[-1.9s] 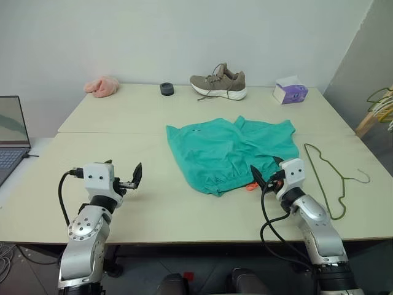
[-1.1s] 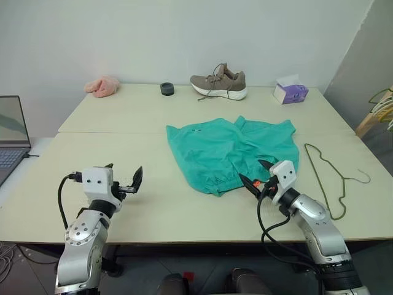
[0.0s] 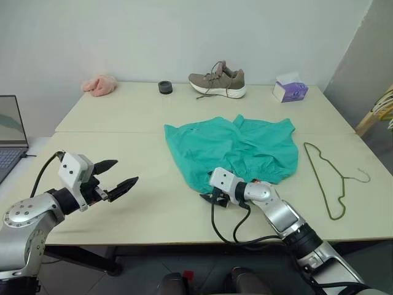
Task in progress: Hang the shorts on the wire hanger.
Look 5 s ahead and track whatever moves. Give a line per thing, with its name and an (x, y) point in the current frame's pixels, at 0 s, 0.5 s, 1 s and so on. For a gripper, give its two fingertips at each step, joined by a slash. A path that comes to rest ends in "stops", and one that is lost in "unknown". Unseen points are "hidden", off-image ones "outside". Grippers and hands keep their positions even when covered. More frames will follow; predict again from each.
teal shorts: (230, 153) (232, 149) (227, 152) (226, 156) (221, 156) (221, 155) (221, 156) (217, 167) (216, 117) (210, 54) (190, 127)
green wire hanger: (329, 178) (329, 178) (323, 174) (314, 169) (307, 165) (304, 164) (304, 164) (302, 163) (309, 161) (315, 160) (312, 162)
left gripper: (118, 161)/(139, 177) (125, 157)/(146, 174) (154, 138)/(170, 162) (171, 148)/(180, 171) (168, 158)/(176, 183) (174, 158)/(181, 183) (171, 163)/(174, 180) (161, 197)/(161, 200) (157, 119)/(158, 122) outside (144, 203)/(144, 206)
right gripper: (208, 173)/(199, 195) (215, 178)/(212, 184) (221, 183)/(222, 189) (225, 175)/(226, 182) (233, 163)/(233, 169) (228, 162)/(229, 169) (224, 167)/(225, 174) (246, 177)/(247, 183) (232, 95)/(232, 101) outside (216, 158)/(217, 162)

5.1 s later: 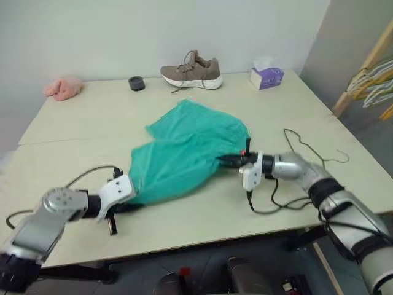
teal shorts: (186, 151) (192, 182) (192, 185) (191, 191) (186, 194) (180, 197) (182, 197) (181, 197) stops
green wire hanger: (311, 163) (319, 169) (319, 169) (320, 170) (317, 168) (308, 163) (309, 167) (298, 141) (241, 126) (222, 129) (219, 133)
left gripper: (144, 203)/(144, 206) (154, 242)/(154, 245) (153, 237)/(157, 265) (173, 219)/(172, 249) (198, 156)/(206, 186) (211, 153)/(216, 186) (210, 153)/(214, 186) (177, 122)/(189, 146) (179, 129)/(188, 149) (187, 149)/(193, 172) (190, 162)/(192, 170)
right gripper: (216, 158)/(217, 162) (237, 201)/(239, 205) (238, 202)/(245, 224) (254, 193)/(259, 221) (312, 157)/(295, 163) (316, 165)/(309, 168) (311, 168)/(309, 171) (308, 132)/(306, 135) (254, 111)/(252, 114) (232, 112)/(231, 116) (230, 115)/(229, 118)

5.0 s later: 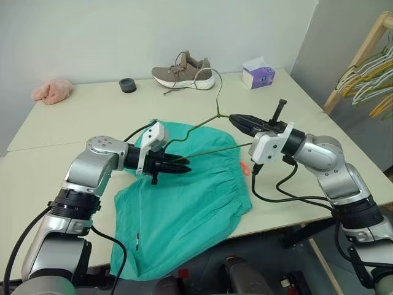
green wire hanger: (219, 133) (220, 139) (220, 145) (225, 154) (226, 157) (225, 155) (259, 159) (282, 173) (279, 175) (277, 177) (265, 174)
left gripper: (190, 162)/(192, 170) (188, 161)/(189, 167) (185, 161)/(185, 165) (185, 164)/(186, 168) (185, 165)/(186, 169) (192, 149)/(196, 165) (165, 148)/(172, 161) (173, 173)/(179, 186) (174, 174)/(180, 188) stops
right gripper: (230, 115)/(229, 118) (246, 121)/(240, 135) (263, 126)/(251, 153) (253, 145)/(247, 168) (249, 165)/(246, 172) (251, 170)/(249, 174) (281, 184)/(279, 187) (297, 211)/(295, 214) (291, 213)/(290, 215) (285, 214)/(284, 216) (273, 209)/(272, 211)

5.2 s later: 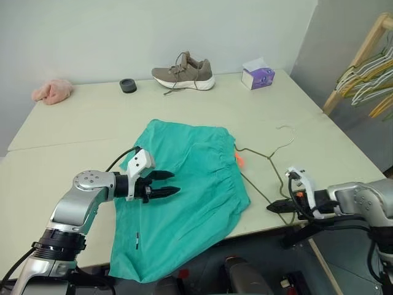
teal shorts: (177, 198) (175, 196) (174, 192) (174, 192) (172, 197) (170, 199) (169, 200) (170, 200) (171, 200) (170, 199) (170, 197)
green wire hanger: (260, 171) (245, 166) (226, 152) (209, 148) (201, 158) (197, 161) (197, 163) (202, 159) (203, 148) (202, 139) (201, 131)
left gripper: (175, 175)/(181, 189) (174, 175)/(181, 189) (169, 162)/(179, 178) (159, 133)/(170, 155) (155, 129)/(161, 157) (160, 141)/(163, 165) (165, 156)/(168, 168) (172, 169)/(173, 172) (173, 167)/(173, 170) (174, 161)/(175, 163) (174, 155)/(175, 157)
right gripper: (267, 206)/(266, 208) (246, 195)/(245, 197) (229, 176)/(229, 179) (229, 168)/(229, 171) (228, 167)/(227, 170) (224, 166)/(223, 169) (225, 167)/(225, 170) (235, 165)/(236, 177) (256, 164)/(254, 187) (239, 173)/(231, 190) (225, 181)/(214, 190)

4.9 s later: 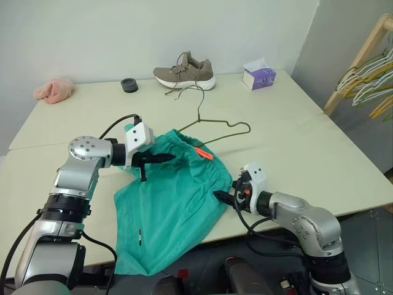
teal shorts: (170, 197) (179, 193) (198, 189) (198, 192) (199, 195) (205, 198) (209, 199) (208, 199) (212, 198) (258, 194) (329, 188)
green wire hanger: (201, 132) (199, 133) (198, 149) (196, 156) (200, 163) (208, 170) (212, 171) (213, 170) (231, 164) hidden hidden
left gripper: (175, 155)/(176, 157) (171, 156)/(172, 158) (164, 166)/(165, 168) (161, 167)/(162, 169) (168, 175)/(168, 177) (175, 179)/(176, 181) (179, 181)/(179, 183) (178, 170)/(181, 178) (159, 150)/(166, 163) (187, 142)/(195, 157) (252, 142)/(260, 161)
right gripper: (226, 181)/(212, 192) (228, 174)/(226, 177) (248, 158)/(246, 160) (247, 159)/(245, 162) (241, 158)/(239, 164) (254, 159)/(251, 180) (242, 163)/(240, 178) (242, 172)/(240, 177) (251, 186)/(250, 189) outside outside

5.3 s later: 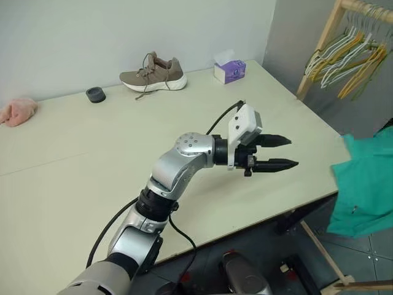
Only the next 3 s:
teal shorts: (372, 184) (381, 178) (384, 206) (380, 198) (385, 173) (384, 182) (382, 197)
left gripper: (292, 142)/(299, 163) (304, 118)/(315, 139) (311, 112)/(321, 134) (313, 111)/(324, 133) (313, 111)/(324, 133) (302, 108)/(313, 128) (271, 107)/(284, 123)

